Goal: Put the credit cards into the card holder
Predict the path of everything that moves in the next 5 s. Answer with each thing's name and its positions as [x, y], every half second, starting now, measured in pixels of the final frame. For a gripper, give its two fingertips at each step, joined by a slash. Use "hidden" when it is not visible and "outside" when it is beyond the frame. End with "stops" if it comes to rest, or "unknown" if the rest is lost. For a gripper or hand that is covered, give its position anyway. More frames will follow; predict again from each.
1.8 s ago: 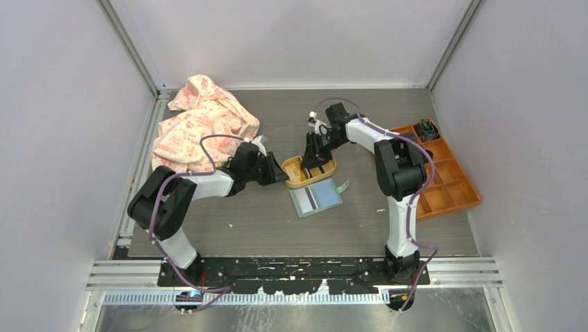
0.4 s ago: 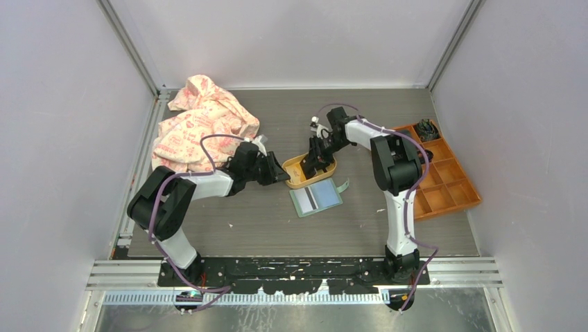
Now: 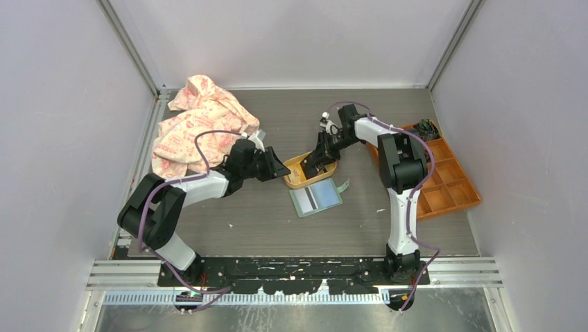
yellow oval tray: [309, 169] [309, 169] [309, 169] [309, 169] [309, 169] [309, 169] [309, 169] [309, 169] [308, 169] [306, 164] [301, 151]
black credit card: [310, 167] [311, 166] [316, 162] [324, 155] [321, 148] [304, 146] [298, 148] [296, 164] [282, 189] [278, 202] [289, 201]
robot's left gripper: [284, 174]/[290, 172] [280, 172]/[287, 170] [277, 173]/[283, 172] [273, 177]/[281, 175] [278, 173]/[283, 173] [300, 168]/[303, 171] [306, 161]/[307, 162] [303, 177]/[303, 178] [281, 201]/[282, 202] [279, 213]/[280, 213] [291, 212]/[291, 212]
robot's right gripper: [309, 166]/[311, 167] [312, 164]/[314, 166] [316, 163]/[318, 164] [324, 159]/[324, 159] [321, 152]/[321, 152] [303, 151]/[303, 151] [298, 155]/[298, 155] [307, 166]/[310, 152] [317, 196]/[317, 193] [311, 178]/[311, 178] [313, 165]/[314, 160]

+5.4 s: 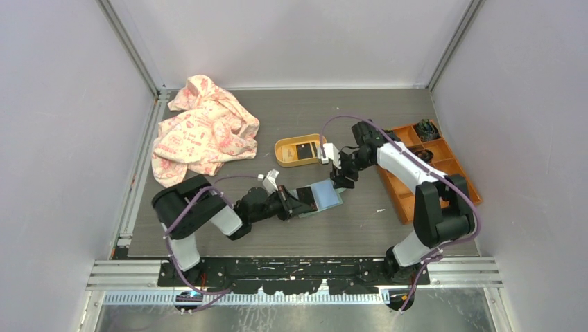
robot's left gripper: [310, 207]/[311, 206] [313, 206]/[313, 206] [314, 208]/[314, 208] [316, 207]/[316, 207] [316, 206]/[317, 205] [318, 204]/[318, 203] [317, 202]/[318, 202] [318, 201]/[319, 201] stops
robot's right gripper: [334, 186]/[333, 173] [339, 199]/[335, 181] [341, 201]/[336, 182] [342, 204]/[337, 185] [342, 204]/[337, 186] [342, 205]/[336, 187] [342, 204]/[337, 188] [342, 204]/[337, 188] [336, 202]/[331, 185] [320, 189]/[320, 186] [320, 192]/[320, 189]

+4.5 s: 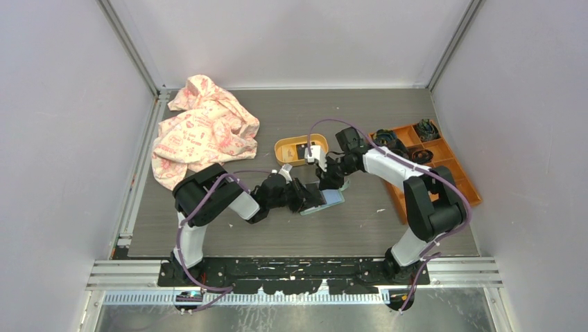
robot's left gripper: [321, 203]/[322, 201] [320, 203]/[323, 200] [319, 202]/[321, 199] [316, 200]/[319, 196] [313, 195]/[316, 192] [313, 195]/[316, 192] [313, 195]/[316, 191] [314, 194]/[316, 191] [314, 193]/[316, 190] [313, 193]/[316, 190] [308, 196]/[310, 193]
robot's right gripper: [319, 189]/[320, 186] [320, 192]/[320, 190] [320, 196]/[320, 193] [321, 197]/[320, 194] [320, 201]/[319, 199] [306, 205]/[306, 205] [306, 203]/[306, 203] [309, 199]/[309, 199] [319, 194]/[319, 193] [317, 194]/[317, 194] [310, 199]/[310, 198]

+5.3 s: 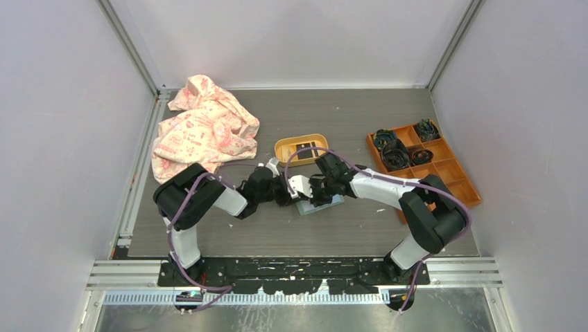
black credit card: [323, 193] [324, 193] [324, 193] [324, 193] [324, 193] [322, 193] [318, 193] [314, 193] [309, 196] [306, 197] [305, 198]
robot's left gripper: [306, 196]/[308, 194] [304, 196]/[305, 195] [301, 193]/[303, 192] [272, 171]/[284, 173] [252, 192]/[267, 194] [257, 200]/[270, 200] [262, 204]/[274, 203] [270, 204]/[280, 202] [288, 198]/[296, 195] [288, 195]/[296, 193] [272, 185]/[281, 183]
robot's right gripper: [310, 200]/[310, 199] [317, 194]/[317, 193] [323, 189]/[323, 184] [322, 178]/[326, 174] [326, 187]/[332, 186] [326, 189]/[332, 189] [321, 187]/[325, 188] [316, 183]/[319, 185] [310, 186]/[313, 189] [308, 192]/[311, 193] [325, 175]/[335, 161]

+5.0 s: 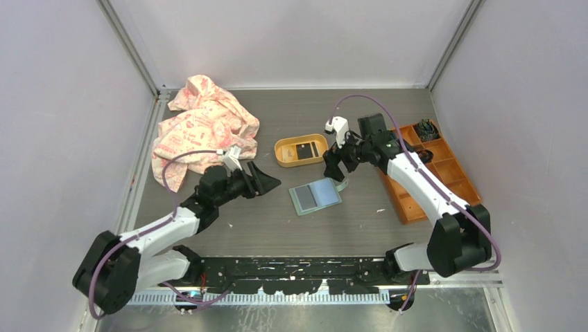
yellow oval tray: [301, 150] [301, 150] [301, 150] [301, 150] [301, 150] [301, 151] [301, 153] [294, 164] [297, 169] stops
black credit card: [304, 150] [304, 150] [304, 150] [304, 150] [304, 150] [303, 151] [301, 153] [293, 163] [289, 171] stops
robot's left gripper: [269, 183]/[280, 181] [264, 150]/[279, 149] [254, 148]/[269, 139] [262, 158]/[275, 150] [270, 155]/[280, 150] [272, 157]/[282, 154] [276, 162]/[280, 161] [269, 176]/[272, 175] [271, 176]/[274, 175] stops
robot's right gripper: [325, 173]/[338, 156] [310, 129]/[327, 115] [297, 129]/[313, 125] [297, 141]/[315, 140] [294, 147]/[312, 146] [294, 148]/[312, 148] [292, 149]/[306, 151] [290, 156]/[297, 158] [283, 158]/[288, 159] [290, 164]/[301, 163] [285, 170]/[295, 171]

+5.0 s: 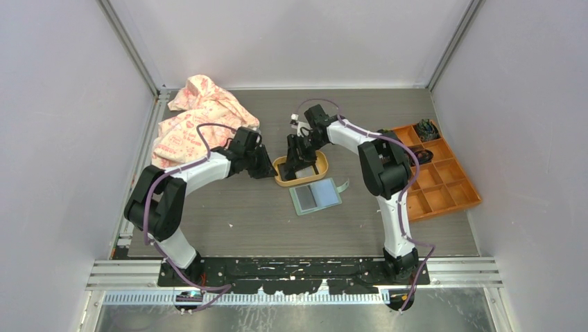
black credit card: [288, 172] [285, 170] [284, 169] [283, 169] [283, 169] [284, 169] [285, 168] [287, 165] [288, 163] [296, 158] [303, 153]
robot's left gripper: [275, 175]/[277, 174] [274, 176]/[277, 175] [274, 176]/[276, 175] [274, 176]/[277, 175] [274, 176]/[277, 175] [274, 176]/[277, 175] [274, 177]/[279, 175] [268, 169]/[277, 165] [260, 181]/[269, 178] [252, 187]/[264, 183] [256, 191]/[265, 187]
robot's right gripper: [285, 170]/[294, 171] [287, 166]/[291, 168] [284, 164]/[287, 165] [283, 165]/[284, 165] [284, 169]/[287, 171] [280, 175]/[283, 176] [285, 174]/[285, 174] [288, 167]/[290, 168] [288, 166]/[291, 167] [294, 163]/[297, 164] [302, 157]/[302, 157]

